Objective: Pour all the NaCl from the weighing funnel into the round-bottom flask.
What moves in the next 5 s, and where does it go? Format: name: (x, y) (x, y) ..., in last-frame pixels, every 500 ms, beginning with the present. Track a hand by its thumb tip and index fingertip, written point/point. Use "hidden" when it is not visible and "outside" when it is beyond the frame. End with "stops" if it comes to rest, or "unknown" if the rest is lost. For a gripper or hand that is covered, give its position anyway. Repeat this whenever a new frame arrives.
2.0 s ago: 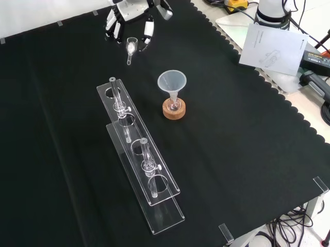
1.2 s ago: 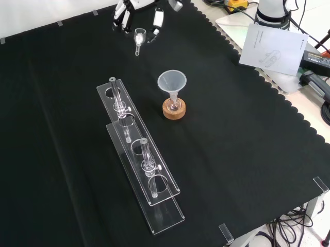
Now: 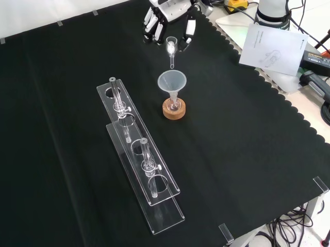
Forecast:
glass weighing funnel: (172, 49) (171, 52) (170, 55) (169, 55) (169, 56) (170, 56) (169, 55) stops
white NaCl powder: (171, 48) (170, 51) (170, 54) (169, 55) (169, 56) (170, 57) (170, 57) (169, 57) (170, 60) (171, 70) (172, 85)
five-fingered robot hand: (180, 50)/(159, 43) (180, 53)/(158, 48) (179, 55)/(158, 51) (178, 56)/(157, 52) (178, 56)/(157, 53) (179, 56)/(157, 54) (179, 55)/(157, 53) (179, 55)/(157, 53) (178, 54)/(156, 53) stops

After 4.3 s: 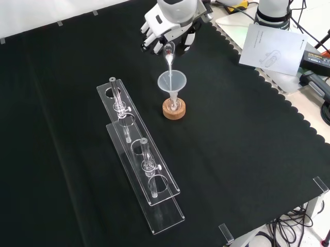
white NaCl powder: (170, 65) (172, 79) (173, 93) (174, 107) stops

